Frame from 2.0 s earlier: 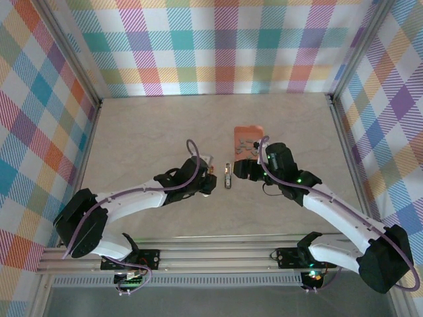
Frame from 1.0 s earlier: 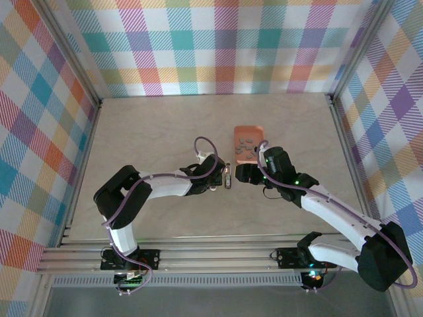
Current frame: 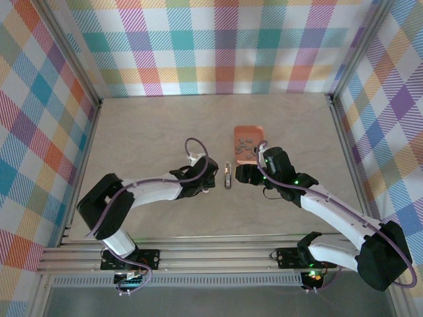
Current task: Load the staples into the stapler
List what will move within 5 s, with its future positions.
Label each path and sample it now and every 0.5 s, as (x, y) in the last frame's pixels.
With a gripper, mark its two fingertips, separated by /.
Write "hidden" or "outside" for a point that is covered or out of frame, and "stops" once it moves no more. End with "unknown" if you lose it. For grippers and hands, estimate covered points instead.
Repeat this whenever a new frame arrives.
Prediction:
pink stapler: (206, 179) (194, 184) stops
grey stapler: (227, 176) (227, 176) (227, 176) (227, 176) (227, 176) (227, 176) (227, 176) (225, 177) (213, 182) (208, 184) (206, 185)
robot's left gripper: (204, 176)/(208, 175) (187, 184)/(192, 183) (189, 183)/(194, 182) (190, 183)/(198, 183) (177, 173)/(195, 169) (150, 182)/(170, 171) (147, 188)/(165, 176) (144, 188)/(163, 176) (144, 186)/(163, 175) stops
robot's right gripper: (236, 171)/(249, 171) (236, 172)/(248, 172) (236, 172)/(248, 172) (236, 172)/(248, 172) (234, 175)/(247, 176) (224, 179)/(237, 178) (222, 176)/(232, 176) (224, 175)/(230, 175) (210, 181)/(216, 180) (205, 184)/(210, 184) (200, 185)/(213, 185)

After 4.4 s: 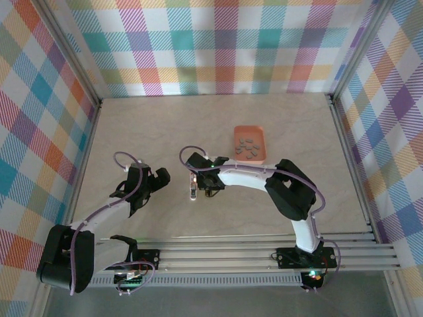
orange staple tray: (250, 145) (250, 145) (250, 145) (250, 145) (250, 145) (250, 152) (250, 170) (251, 181) stops
robot's right gripper: (205, 183)/(211, 183) (201, 185)/(212, 185) (208, 171)/(223, 171) (241, 150)/(252, 150) (245, 150)/(252, 150) (246, 163)/(252, 163) (245, 186)/(251, 185) (246, 191)/(253, 190) (243, 174)/(252, 172) (237, 172)/(244, 170) (235, 173)/(241, 171)

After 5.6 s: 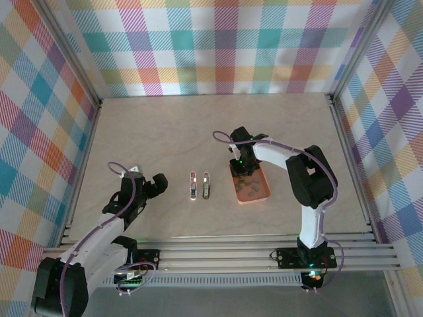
robot's left gripper: (142, 187)/(161, 178) (141, 187)/(161, 178) (142, 184)/(161, 175) (145, 183)/(165, 175) (149, 182)/(168, 175) stops
robot's right gripper: (237, 174)/(241, 173) (238, 173)/(242, 173) (242, 169)/(245, 169) (234, 168)/(237, 167) (215, 177)/(219, 177) (206, 182)/(209, 183) (205, 186)/(208, 186) stops

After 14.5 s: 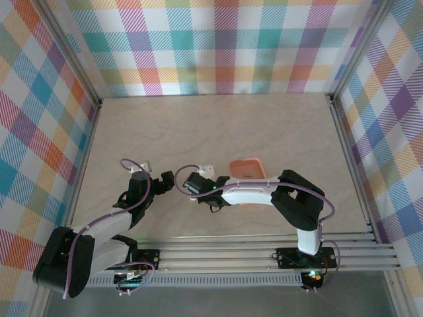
robot's left gripper: (149, 179)/(169, 174) (149, 180)/(169, 174) (149, 180)/(169, 175) (149, 180)/(169, 175) (151, 179)/(171, 174) (157, 168)/(177, 166) stops
robot's right gripper: (205, 190)/(207, 189) (205, 190)/(207, 189) (204, 190)/(208, 189) (204, 191)/(209, 189) (203, 188)/(211, 187) (210, 187)/(217, 188) (208, 192)/(215, 195) (207, 192)/(213, 194) stops

